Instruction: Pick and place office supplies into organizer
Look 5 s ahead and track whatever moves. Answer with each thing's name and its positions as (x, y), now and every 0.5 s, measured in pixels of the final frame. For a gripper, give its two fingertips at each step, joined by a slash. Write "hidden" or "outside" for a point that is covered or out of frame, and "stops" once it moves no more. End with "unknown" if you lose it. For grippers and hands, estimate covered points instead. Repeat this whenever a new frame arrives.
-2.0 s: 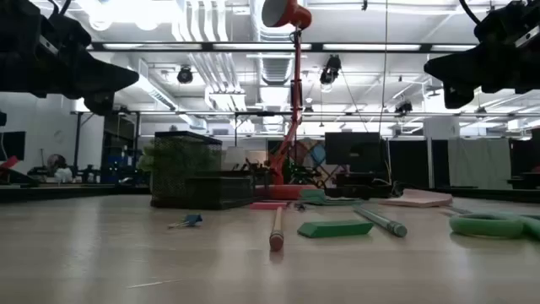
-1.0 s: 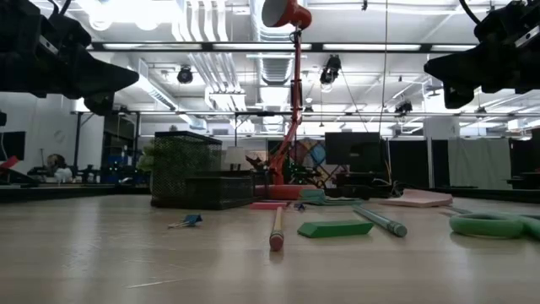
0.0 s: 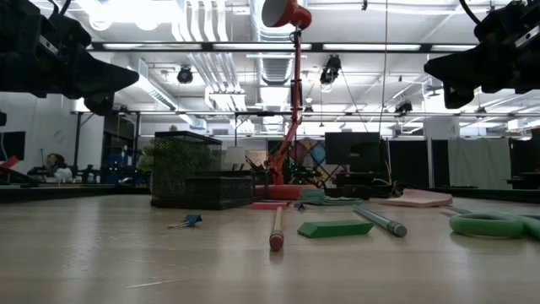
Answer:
left gripper: (138, 75)/(138, 79) (138, 75)/(138, 79) (138, 75)/(138, 79) (138, 75)/(138, 79) (138, 75)/(138, 79) (139, 74)/(139, 78) (139, 67)/(139, 71) (138, 54)/(139, 58) stops
right gripper: (424, 66)/(424, 69) (424, 66)/(424, 69) (424, 66)/(424, 69) (424, 66)/(424, 69) (424, 66)/(424, 69) (424, 66)/(424, 69) (424, 66)/(424, 69) (424, 66)/(424, 69) (420, 72)/(418, 81) (412, 74)/(410, 95) (414, 87)/(421, 109)

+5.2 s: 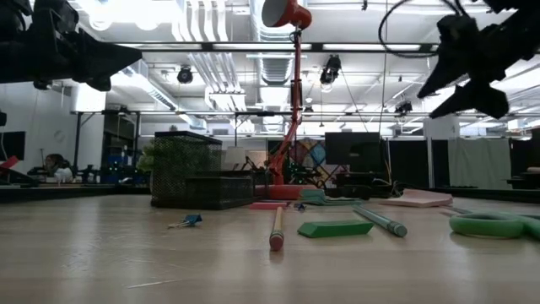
pink sticky note pad: (416, 198) (416, 198) (416, 198) (416, 198) (416, 198) (417, 199) (417, 200) (413, 198) (395, 192) (380, 179) (344, 154)
right gripper: (418, 96)/(429, 117) (431, 137)/(450, 149) (409, 155)/(426, 161) (403, 181)/(421, 185) (403, 194)/(418, 194) (406, 195)/(421, 196) (414, 196)/(425, 198) (413, 193)/(420, 196) (391, 180)/(399, 184) (377, 167)/(384, 171) (346, 143)/(350, 147)

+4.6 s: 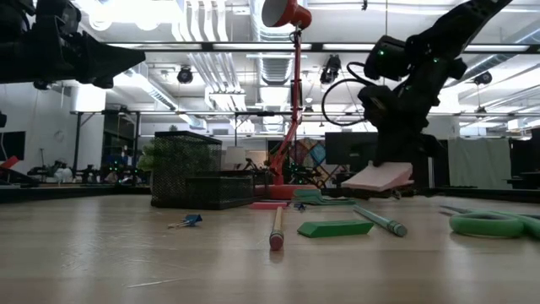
pink sticky note pad: (378, 177) (336, 149) (295, 127) (270, 136) (260, 133) (247, 137) (245, 143) (246, 144) (242, 153) (238, 166) (237, 169)
left gripper: (144, 53)/(145, 58) (144, 53)/(145, 58) (144, 53)/(145, 58) (143, 48)/(144, 53) (143, 47)/(144, 52) (143, 45)/(144, 50) (141, 36)/(142, 41) stops
right gripper: (375, 165)/(381, 169) (338, 138)/(343, 141) (305, 114)/(308, 117) (283, 125)/(285, 128) (277, 121)/(279, 124) (263, 126)/(267, 128) (263, 131)/(266, 134) (265, 132)/(268, 136) (260, 143)/(263, 146) (256, 157)/(260, 160) (257, 159)/(261, 163)

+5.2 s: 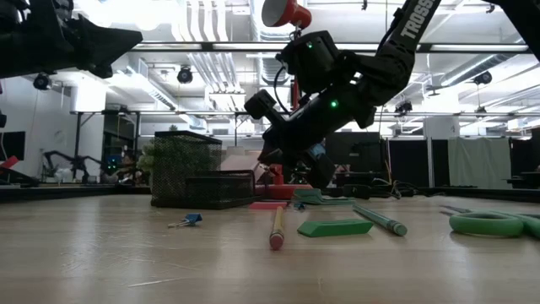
right gripper: (257, 159)/(261, 163) (257, 158)/(261, 162) (255, 159)/(258, 163) (253, 159)/(256, 163) (250, 158)/(259, 167) (245, 149)/(258, 161) (250, 151)/(261, 160) (264, 164)/(271, 167) (262, 172)/(268, 176) (260, 181)/(265, 184) (258, 180)/(263, 183)

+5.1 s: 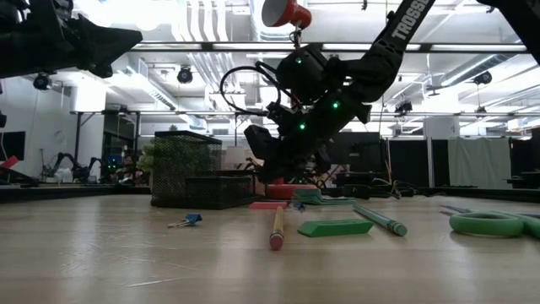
right gripper: (257, 179)/(262, 182) (262, 189)/(266, 193) (255, 194)/(259, 198) (247, 183)/(251, 187) (256, 151)/(260, 155) (264, 119)/(269, 122) (283, 122)/(294, 127) (288, 135)/(303, 142) (292, 157)/(308, 161) (296, 180)/(313, 179) (301, 195)/(319, 188)

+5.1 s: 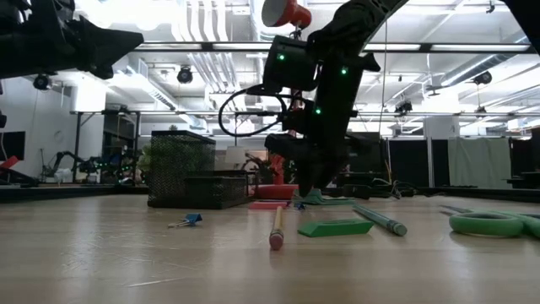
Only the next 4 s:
right gripper: (302, 198)/(320, 190) (305, 198)/(315, 193) (304, 182)/(312, 180) (302, 166)/(310, 166) (300, 149)/(307, 152) (294, 158)/(312, 157) (296, 175)/(317, 171) (301, 190)/(318, 185) (302, 200)/(320, 192)

